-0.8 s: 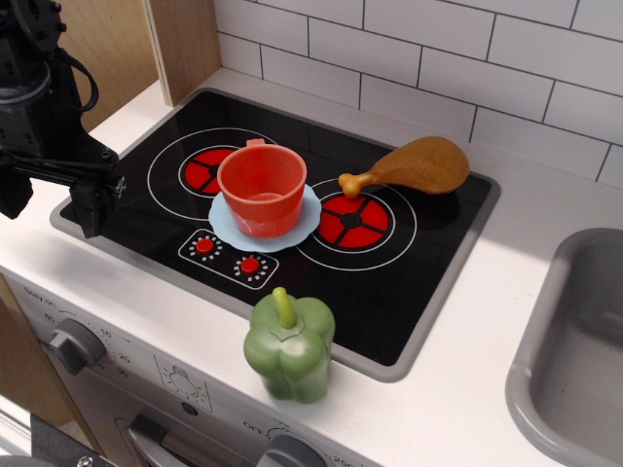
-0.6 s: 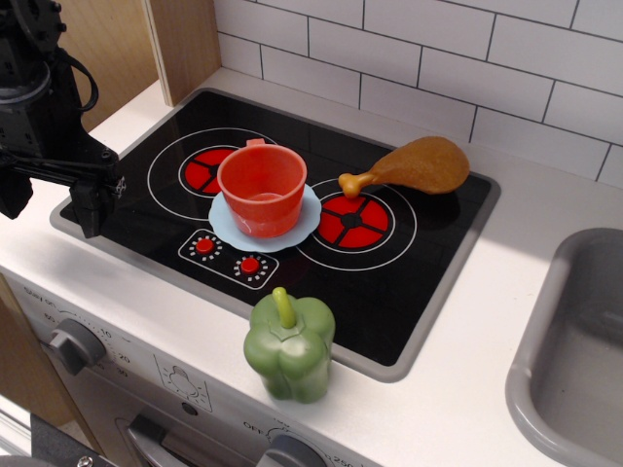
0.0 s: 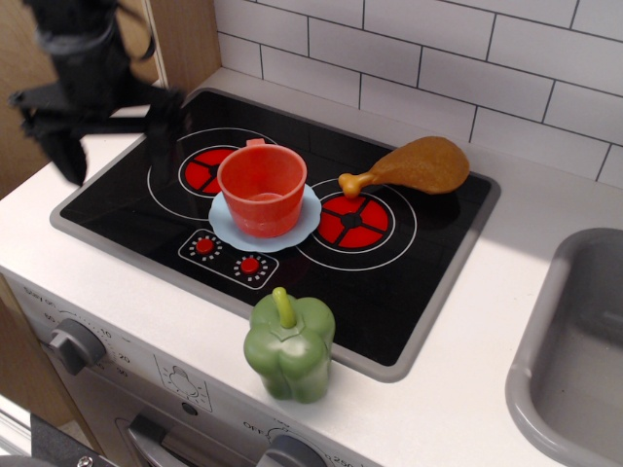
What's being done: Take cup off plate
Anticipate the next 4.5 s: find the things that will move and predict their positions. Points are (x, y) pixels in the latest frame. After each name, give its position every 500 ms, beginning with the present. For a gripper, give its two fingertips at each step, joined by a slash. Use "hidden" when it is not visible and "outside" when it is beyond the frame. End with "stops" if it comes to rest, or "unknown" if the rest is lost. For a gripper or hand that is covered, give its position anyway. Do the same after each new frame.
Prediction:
red cup: (262, 189) (262, 189) (262, 189) (262, 189) (264, 192) (273, 192) (271, 189) (329, 193) (369, 223) (389, 245)
black gripper: (77, 183)/(163, 171) (125, 125)/(210, 107) (172, 134)/(254, 116) (208, 153)/(285, 131) (223, 163)/(299, 147) (245, 163)/(276, 156) (244, 159)/(268, 154) (297, 157)/(323, 152) (339, 188)/(363, 183) (358, 211)/(384, 206)

